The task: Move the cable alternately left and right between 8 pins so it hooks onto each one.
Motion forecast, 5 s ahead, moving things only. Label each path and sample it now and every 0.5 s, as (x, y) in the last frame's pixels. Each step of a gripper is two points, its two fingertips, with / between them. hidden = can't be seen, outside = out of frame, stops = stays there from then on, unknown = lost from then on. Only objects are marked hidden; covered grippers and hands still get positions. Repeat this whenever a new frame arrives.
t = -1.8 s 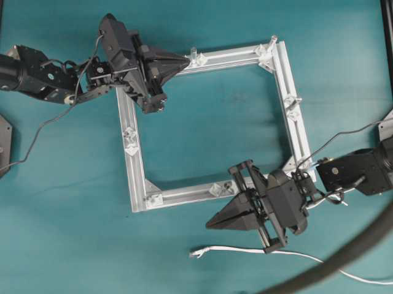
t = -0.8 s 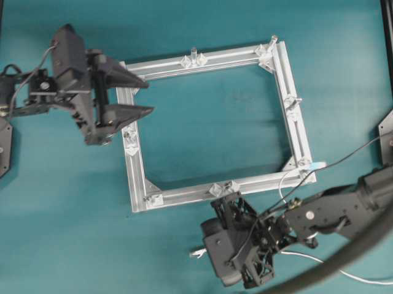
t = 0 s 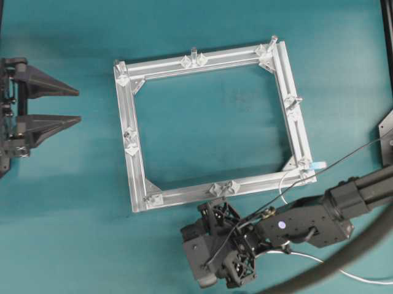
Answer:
white cable: (335, 238) (335, 238) (336, 233) (338, 228) (334, 221) (324, 211) (317, 207) (318, 217) (303, 214) (287, 211) (278, 205)
left gripper: (79, 93)/(81, 119) (63, 97)/(64, 123) (60, 100)/(61, 126) (56, 103)/(57, 128) (53, 105)/(54, 131) (50, 107)/(52, 133) stops
right gripper: (211, 242)/(216, 254) (212, 246)/(213, 250) (232, 219)/(232, 223) (251, 193)/(250, 196) (250, 165)/(247, 168) (221, 141)/(219, 145) (199, 150)/(200, 154) (201, 206)/(203, 209) (169, 227)/(171, 230) (138, 249)/(139, 252) (116, 211)/(116, 215)

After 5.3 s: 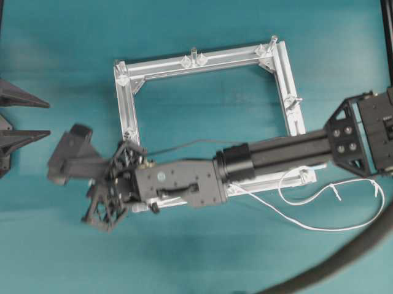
white cable: (269, 202) (270, 198) (265, 193) (250, 186) (235, 180) (222, 183) (215, 183) (211, 181) (209, 179) (206, 175) (202, 171)
right gripper: (109, 183)/(108, 187) (133, 155)/(131, 158) (159, 138)/(156, 140) (158, 107)/(155, 110) (130, 84)/(128, 87) (106, 68)/(105, 71) (107, 56)/(106, 60) (119, 51)/(117, 54) (136, 57)/(133, 60) (149, 68)/(146, 71) (159, 80)/(156, 83)

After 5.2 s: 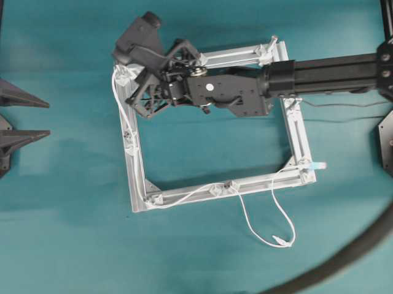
white cable: (200, 169) (197, 165) (195, 162) (191, 154) (187, 143) (187, 133) (189, 128) (192, 126) stops
right gripper: (163, 85)/(160, 88) (186, 88)/(183, 89) (202, 94)/(198, 92) (224, 96)/(220, 94) (254, 92)/(251, 91) (275, 72)/(272, 71) (282, 51)/(279, 52) (290, 38)/(286, 40) (296, 31)/(293, 34) (299, 44)/(296, 46) (302, 60)/(299, 61)

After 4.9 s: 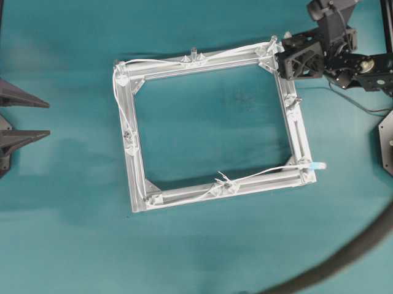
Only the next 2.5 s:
right gripper: (303, 56)/(299, 58) (302, 69)/(298, 69) (298, 76)/(295, 76) (298, 79)/(295, 80) (301, 79)/(292, 80) (309, 75)/(291, 79)

